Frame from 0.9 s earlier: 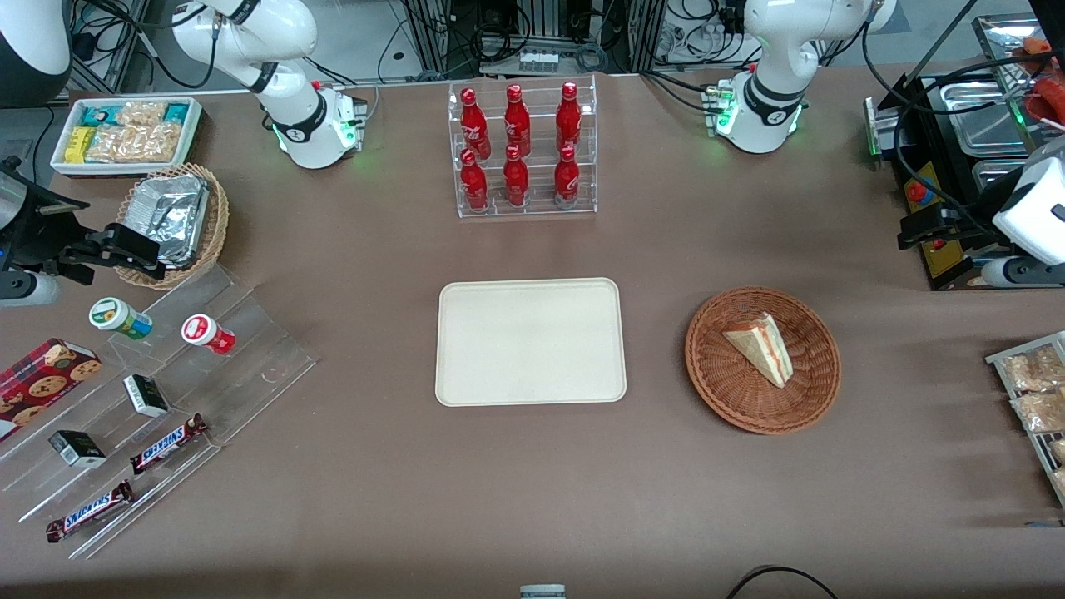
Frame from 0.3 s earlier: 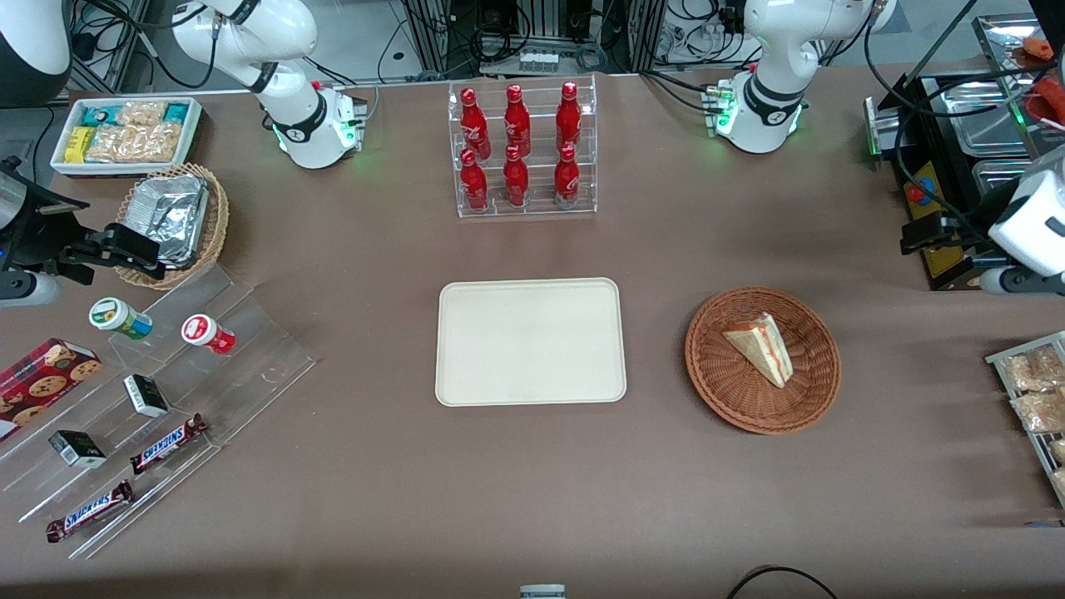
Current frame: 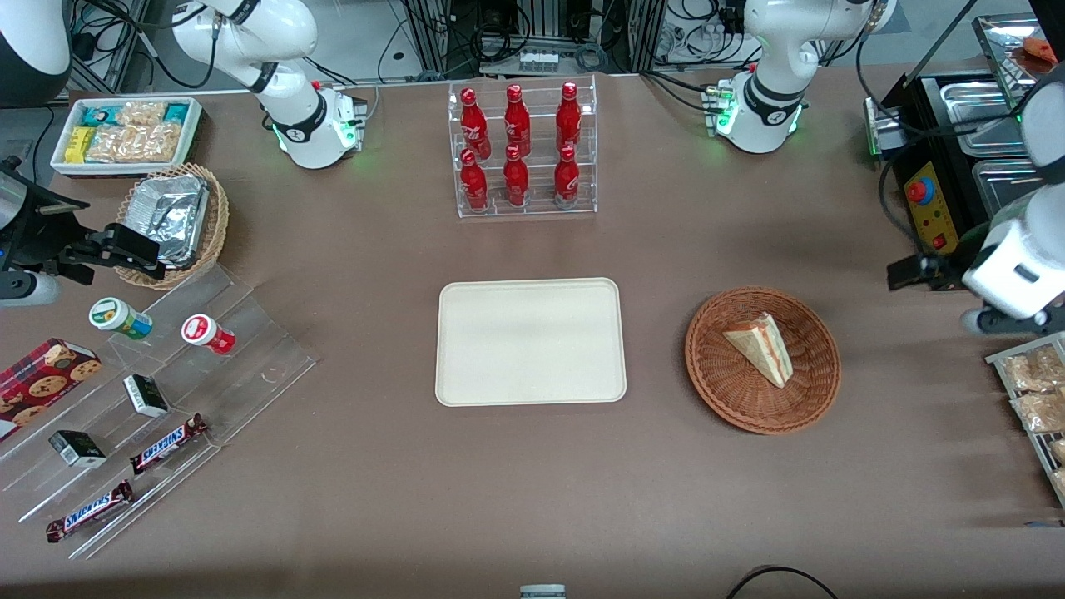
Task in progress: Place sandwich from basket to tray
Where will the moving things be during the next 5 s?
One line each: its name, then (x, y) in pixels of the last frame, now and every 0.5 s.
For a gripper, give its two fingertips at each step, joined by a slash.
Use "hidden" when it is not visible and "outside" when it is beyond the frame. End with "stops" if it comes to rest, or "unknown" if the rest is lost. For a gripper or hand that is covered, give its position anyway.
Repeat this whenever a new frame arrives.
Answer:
triangular sandwich: (761, 348) (761, 348) (761, 348) (761, 348) (761, 348) (761, 348) (741, 347) (695, 347) (632, 348) (598, 345) (572, 340)
gripper: (893, 281)/(960, 277) (831, 322)/(883, 302) (794, 346)/(830, 316) (753, 353)/(788, 325) (749, 350)/(781, 325) (754, 344)/(767, 333) (774, 336)/(783, 330) (678, 316)/(686, 313) (619, 318)/(627, 316) (591, 318)/(599, 317) (568, 316)/(575, 316)

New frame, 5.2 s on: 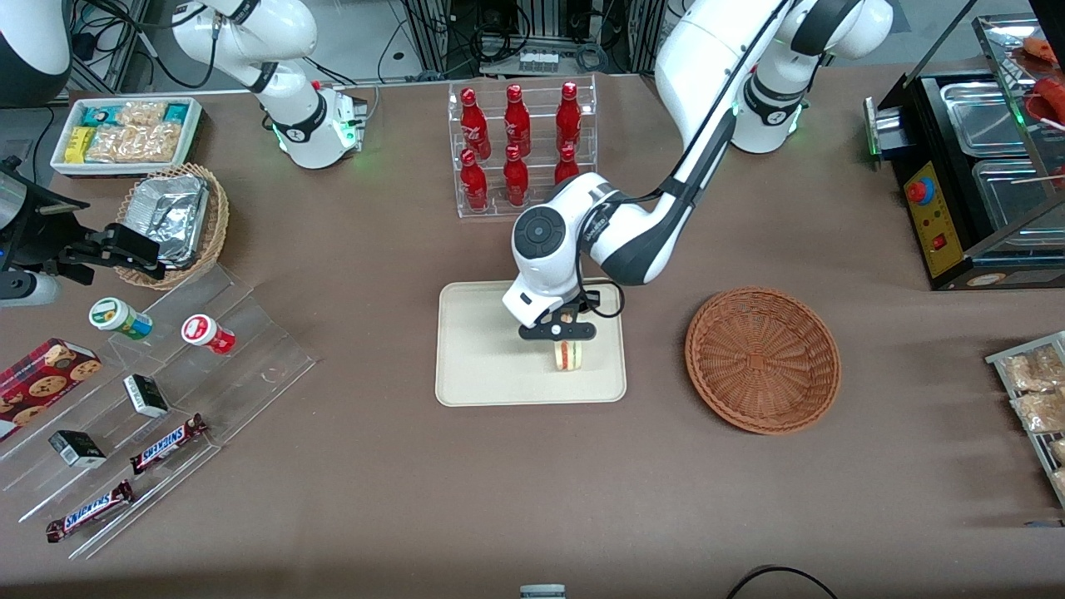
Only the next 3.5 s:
gripper: (565, 315)/(572, 314) (555, 318)/(562, 318) (551, 323)/(560, 323) (534, 336)/(575, 332) (584, 320)/(640, 309) (720, 285)/(783, 271) (814, 256)/(880, 243) (890, 221)/(959, 213)

